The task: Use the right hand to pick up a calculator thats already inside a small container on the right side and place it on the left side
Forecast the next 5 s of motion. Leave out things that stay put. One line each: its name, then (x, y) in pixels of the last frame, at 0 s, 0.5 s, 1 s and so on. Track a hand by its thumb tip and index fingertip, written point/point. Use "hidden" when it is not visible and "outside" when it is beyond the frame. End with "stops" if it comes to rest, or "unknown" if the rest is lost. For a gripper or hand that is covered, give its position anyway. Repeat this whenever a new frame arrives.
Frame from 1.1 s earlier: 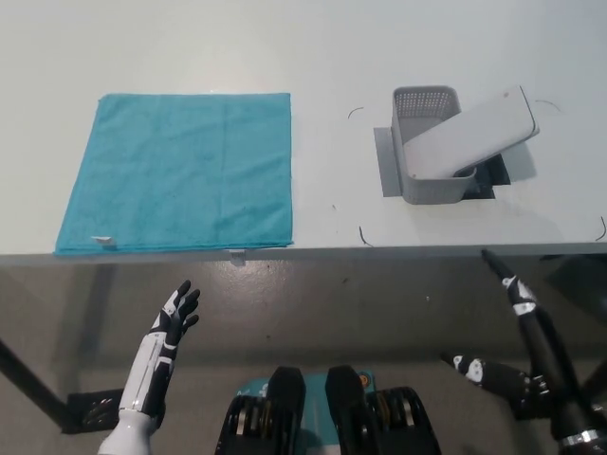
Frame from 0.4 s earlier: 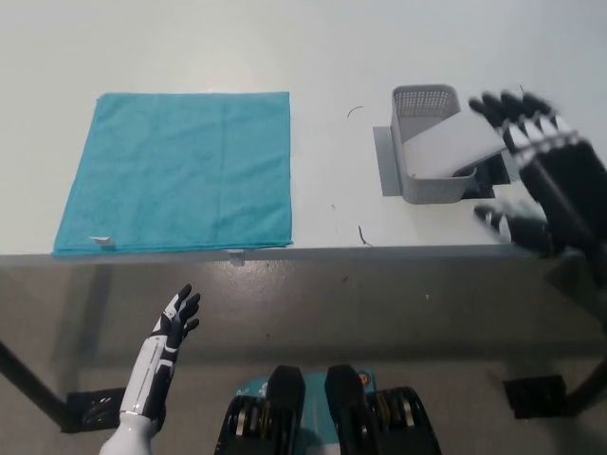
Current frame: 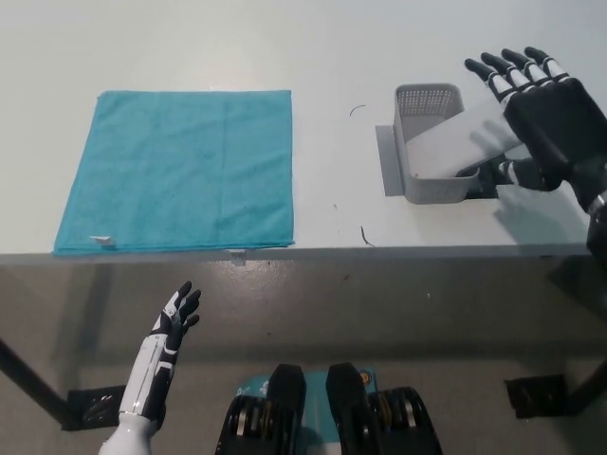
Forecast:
white calculator: (470, 136) (470, 136) (470, 136) (470, 136) (470, 136) (473, 135) (481, 129) (473, 95) (436, 36) (343, 35) (228, 75)
left robot hand: (197, 318)/(189, 282) (196, 315)/(188, 280) (196, 315)/(189, 281) (192, 323)/(190, 284) (185, 334)/(191, 289) (186, 334)/(193, 290) (186, 335)/(193, 291) (186, 335)/(194, 291) (187, 337)/(194, 293) stops
right robot hand: (499, 168)/(466, 63) (515, 191)/(477, 91) (521, 191)/(483, 96) (509, 178)/(470, 86) (493, 173)/(454, 88) (481, 164)/(451, 100) (479, 150)/(469, 106) (471, 116)/(461, 65) (433, 60)/(427, 7) (343, 58)/(338, 16) (233, 95)/(220, 52)

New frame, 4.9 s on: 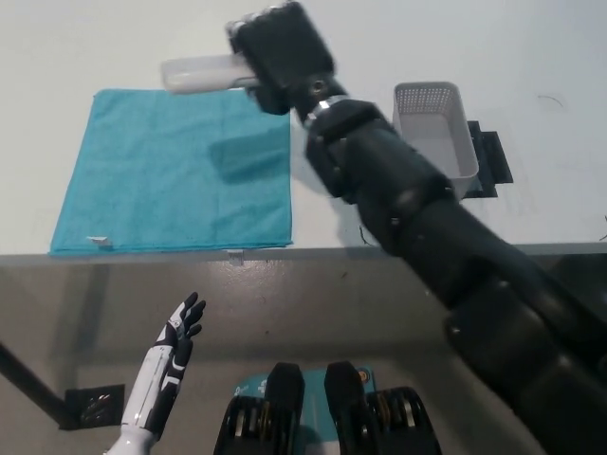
white calculator: (241, 70) (176, 94) (187, 127) (230, 193) (235, 198) (232, 174) (228, 172) (243, 205) stops
left robot hand: (189, 339)/(195, 293) (197, 340)/(204, 293) (204, 342)/(210, 293) (213, 357)/(218, 308) (221, 370)/(226, 320) (224, 371)/(229, 320) (225, 374)/(230, 323) (227, 377)/(230, 326) (226, 378)/(230, 329) (226, 378)/(230, 333) (229, 370)/(232, 327)
right robot hand: (247, 91)/(233, 47) (179, 112)/(167, 71) (195, 144)/(184, 105) (235, 208)/(227, 169) (238, 218)/(223, 148) (231, 183)/(221, 100) (218, 154)/(215, 68) (239, 109)/(241, 10) (211, 65)/(232, 0) (314, 180)/(333, 73) (407, 252)/(440, 143)

